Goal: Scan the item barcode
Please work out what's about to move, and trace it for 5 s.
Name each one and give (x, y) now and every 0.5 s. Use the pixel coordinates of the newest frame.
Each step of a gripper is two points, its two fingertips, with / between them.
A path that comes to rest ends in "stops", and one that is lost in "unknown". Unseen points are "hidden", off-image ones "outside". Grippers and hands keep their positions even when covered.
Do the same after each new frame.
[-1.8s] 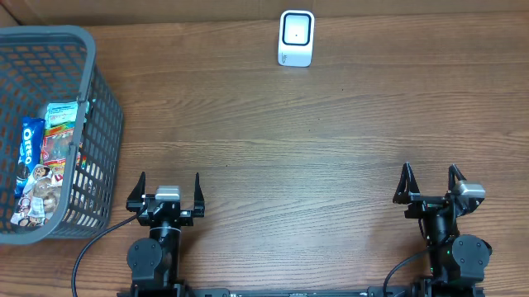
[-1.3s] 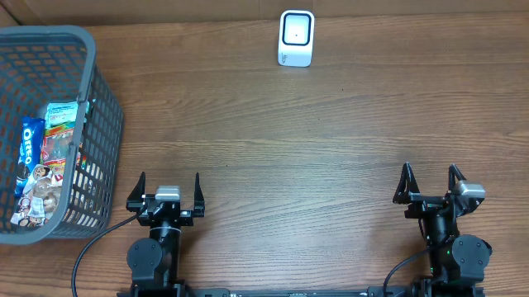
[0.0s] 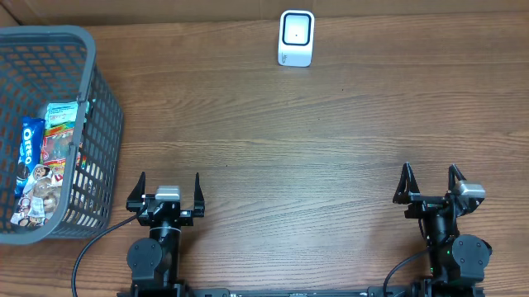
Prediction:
robot's left gripper: (146, 174)/(192, 175) (146, 174)/(192, 175) (146, 174)/(192, 175) (146, 174)/(192, 175) (146, 174)/(192, 175) (146, 174)/(192, 175) (146, 174)/(192, 175) (146, 174)/(192, 175) (144, 174)/(190, 175) (149, 169)/(196, 173) (145, 157)/(194, 164)
robot's right gripper: (407, 164)/(450, 166) (407, 164)/(450, 166) (407, 164)/(450, 166) (407, 164)/(450, 166) (407, 164)/(450, 166) (407, 164)/(450, 166) (407, 164)/(450, 166) (407, 164)/(450, 166) (409, 163)/(452, 164) (405, 163)/(449, 161) (409, 159)/(456, 153)

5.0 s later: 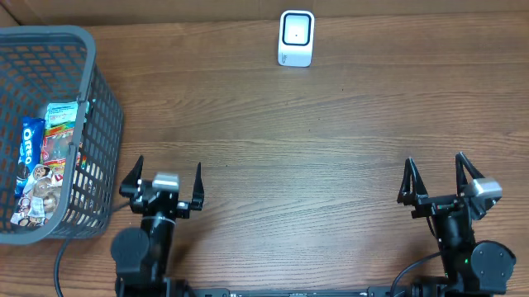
beige and brown snack pouch: (41, 196) (41, 196) (41, 196) (41, 196) (41, 196) (41, 196) (41, 196) (41, 196) (42, 196) (48, 192) (55, 177)
robot's left gripper: (145, 159)/(193, 165) (145, 102)/(195, 118) (146, 67)/(194, 85) (160, 64)/(205, 83) (123, 59)/(172, 61) (3, 102)/(48, 73) (22, 140)/(53, 110) (33, 184)/(56, 152) (59, 201)/(79, 170) (71, 193)/(71, 191) (63, 175)/(63, 175)
robot's right gripper: (409, 159)/(457, 154) (413, 128)/(461, 125) (409, 103)/(454, 106) (399, 99)/(440, 107) (398, 102)/(438, 110) (397, 102)/(436, 111) (392, 104)/(430, 114) stops

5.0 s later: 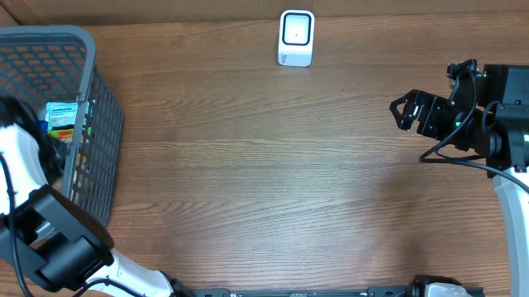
beige and brown snack pouch: (55, 177) (56, 95) (179, 73) (230, 117) (255, 140) (258, 144) stops
green Haribo candy bag: (60, 163) (60, 165) (60, 165) (60, 165) (60, 165) (60, 165) (60, 165) (60, 165) (61, 163) (65, 162) (71, 164)
robot's left gripper: (63, 175)/(63, 175) (53, 85)/(53, 85) (181, 66)/(182, 66) (244, 123)/(244, 123) (252, 128)/(265, 130) (166, 46)/(193, 42) (19, 110)/(48, 89) (32, 145)/(58, 124) (65, 168)/(90, 150) (83, 163)/(83, 163) (8, 97)/(8, 97)

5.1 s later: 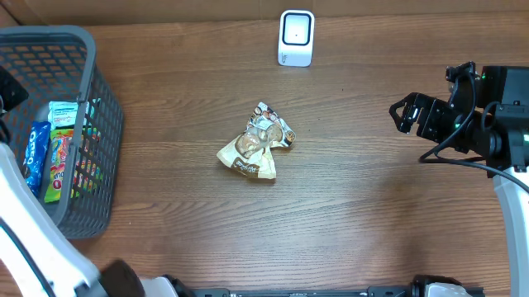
green Haribo candy bag: (73, 164) (73, 164) (70, 164) (69, 164) (56, 145) (46, 107) (95, 54) (191, 71) (286, 87) (286, 87) (285, 92)
robot's left gripper: outside (14, 121)/(52, 95) (56, 147)/(89, 126) (71, 154)/(85, 145) (73, 145)/(73, 145) (14, 83)/(14, 83) (107, 26)/(107, 26) (223, 80)/(223, 80) (224, 52)/(244, 53) (281, 65)/(281, 65) (292, 83)/(292, 83)

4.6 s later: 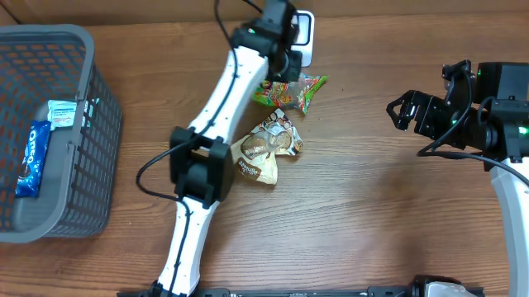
beige and brown snack pouch: (262, 148) (262, 151) (261, 154) (258, 161) (253, 171) (250, 175) stops
green Haribo candy bag: (286, 87) (285, 94) (283, 101) (275, 108) (263, 115) (258, 118) stops
robot's left gripper: (289, 73)/(289, 73) (288, 87)/(288, 87) (276, 101)/(276, 101) (253, 117)/(253, 117) (243, 130)/(244, 130) (229, 87)/(246, 88) (15, 55)/(65, 26) outside/(24, 72) (16, 109)/(40, 72) (36, 100)/(58, 63) outside/(30, 43)

